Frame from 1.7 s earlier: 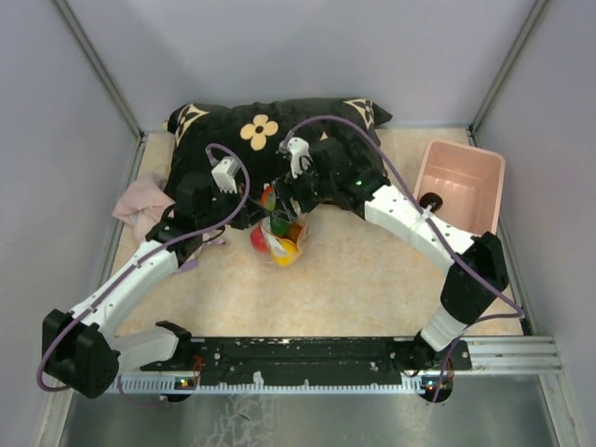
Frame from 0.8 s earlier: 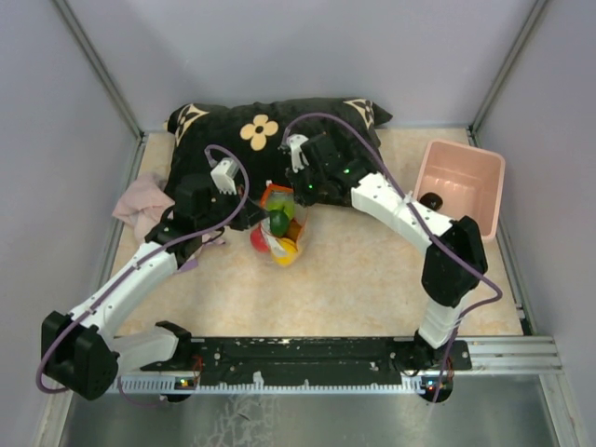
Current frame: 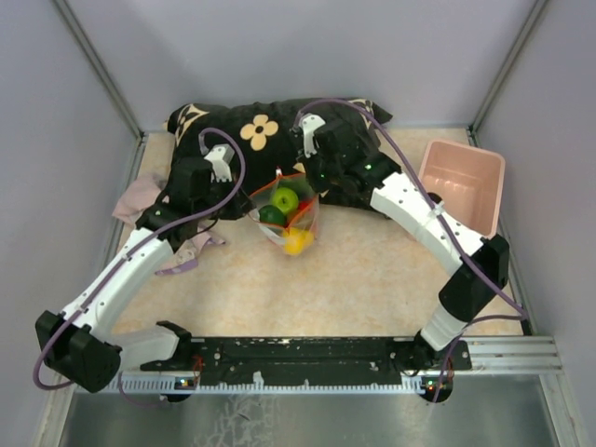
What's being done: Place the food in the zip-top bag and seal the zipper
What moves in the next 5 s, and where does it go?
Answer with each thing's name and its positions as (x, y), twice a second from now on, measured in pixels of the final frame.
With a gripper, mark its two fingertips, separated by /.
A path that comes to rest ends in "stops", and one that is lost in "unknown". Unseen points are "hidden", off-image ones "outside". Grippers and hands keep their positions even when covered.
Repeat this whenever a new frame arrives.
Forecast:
dark purple round fruit: (430, 202) (430, 202) (430, 202) (430, 202) (429, 203) (428, 205) hidden (448, 186) (446, 191) (442, 199) (436, 209)
robot's left gripper: (254, 204)/(254, 204) (262, 200)/(262, 200) stops
robot's right gripper: (308, 180)/(308, 180) (307, 188)/(309, 187) (329, 174)/(343, 168) (409, 179)/(429, 180) (427, 197)/(453, 206) (417, 214)/(442, 222) (422, 215)/(440, 221) (440, 187)/(452, 192) (439, 183)/(460, 192) (436, 185)/(459, 194) (434, 199)/(457, 208)

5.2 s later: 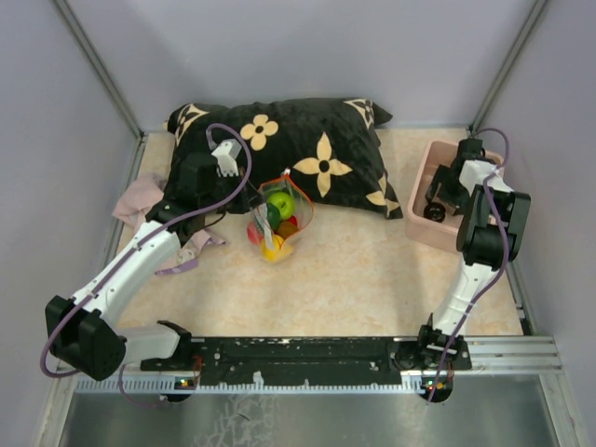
dark purple round fruit: (434, 212) (430, 215) (425, 212) hidden hidden hidden (423, 223) (423, 223) hidden hidden (444, 187)
robot's right gripper: (430, 204)/(454, 214) (435, 209)/(444, 213) (443, 192)/(450, 195) (426, 210)/(449, 221) (420, 219)/(441, 228) (424, 221)/(435, 225) (433, 194)/(440, 197) (424, 207)/(450, 215) (418, 233)/(444, 241) (425, 215)/(445, 223) (433, 188)/(452, 197)

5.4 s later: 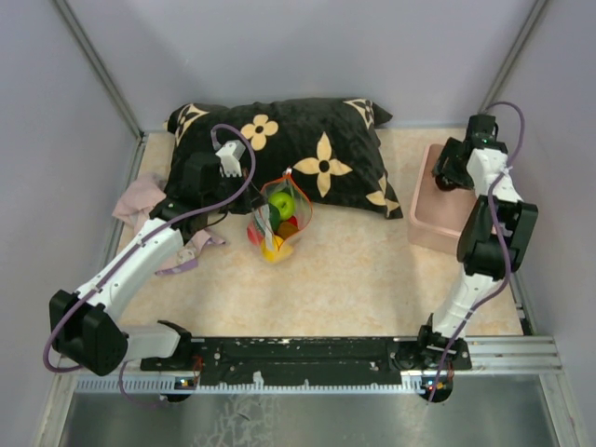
dark purple round fruit: (445, 182) (428, 156) (379, 163) (318, 181) (301, 201) (297, 221) (298, 223) (299, 225) stops
robot's left gripper: (267, 200)/(267, 200) (269, 199)/(269, 199) (270, 200)/(270, 200) (270, 198)/(270, 198) (271, 198)/(271, 198) (271, 198)/(271, 198) (271, 198)/(271, 198) (271, 197)/(271, 197) (272, 198)/(272, 198) (279, 192)/(279, 192) (282, 193)/(282, 193)
robot's right gripper: (436, 177)/(456, 186) (425, 145)/(448, 151) (352, 140)/(374, 135) (292, 180)/(308, 167) (280, 202)/(294, 186) (276, 212)/(293, 194) (282, 192)/(302, 176) (304, 211)/(320, 206) (307, 194)/(308, 194) (295, 184)/(306, 178) (304, 207)/(323, 200)

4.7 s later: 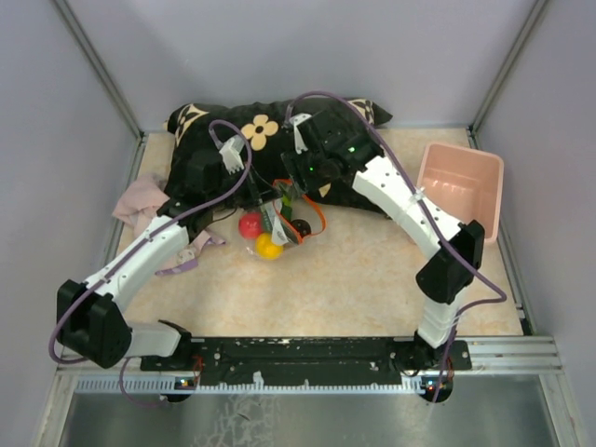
clear zip-top bag with orange zipper: (281, 221) (282, 221) (283, 220) (297, 214) (306, 219) stops
dark purple round fruit: (300, 228) (299, 230) (299, 230) (307, 219) (313, 222) (322, 223) stops
green apple: (281, 205) (281, 205) (282, 206) (291, 202) (299, 203) (302, 204) (302, 205) (300, 205) (297, 206) stops
robot's left gripper: (281, 193)/(281, 193) (282, 193)/(282, 193) (282, 196)/(282, 196) (282, 199)/(282, 199) (285, 212)/(285, 212) (270, 194)/(277, 193) (257, 177)/(268, 184) (269, 170)/(277, 191) (279, 176)/(279, 192) (281, 182)/(280, 192) (281, 191)/(281, 191)
robot's right gripper: (295, 189)/(312, 181) (313, 218)/(331, 212) (311, 213)/(323, 211) (316, 203)/(316, 203) (313, 190)/(313, 190) (324, 194)/(324, 193) (324, 190)/(325, 190) (315, 187)/(316, 186) stops

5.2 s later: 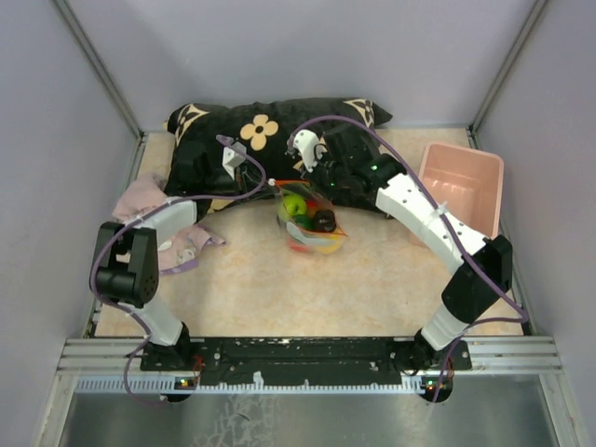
clear zip-top bag with orange zipper: (308, 218) (299, 217) (295, 219) (291, 220) (290, 221) (290, 222) (291, 223) (296, 222) (298, 224) (298, 230) (299, 235)
dark purple round fruit: (323, 221) (317, 210) (314, 207) (311, 208) (309, 209) (309, 210) (318, 215) (326, 215) (329, 219) (329, 226) (330, 234)
green apple: (293, 207) (273, 214) (266, 218) (262, 220) (261, 221) (261, 222) (263, 224) (268, 222) (270, 222) (271, 226) (271, 231)
robot's left gripper: (279, 189)/(279, 189) (271, 191)/(271, 191) (269, 194)/(269, 194) (268, 196)/(268, 196) (269, 197)/(269, 197) (269, 199)/(269, 199) (268, 200)/(268, 200) (263, 195)/(263, 195) (262, 194)/(262, 194) (261, 195)/(261, 195) (258, 200)/(258, 200)
robot's right gripper: (311, 188)/(312, 188) (307, 191)/(314, 179) (282, 193)/(288, 175) (265, 201)/(265, 185) (260, 197)/(259, 189) (262, 194)/(262, 193) (280, 197)/(280, 196) (305, 196)/(305, 195) (318, 202)/(319, 201) (338, 216)/(339, 215) (354, 230)/(354, 230)

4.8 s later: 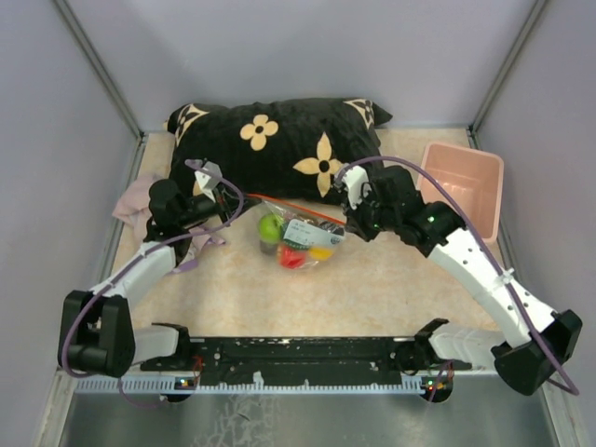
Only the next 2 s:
clear zip-top bag with orange zipper: (298, 233) (300, 241) (304, 250) stops
dark purple round fruit: (330, 230) (331, 242) (334, 252) stops
green apple: (271, 228) (273, 236) (275, 243) stops
robot's left gripper: (259, 198)/(259, 198) (257, 207)/(257, 207) (249, 196)/(256, 203) (209, 192)/(230, 203) (148, 220)/(182, 225)
robot's right gripper: (349, 225)/(349, 224) (353, 238)/(354, 237) (356, 247)/(362, 243) (375, 226)/(403, 217) (437, 229)/(469, 231)

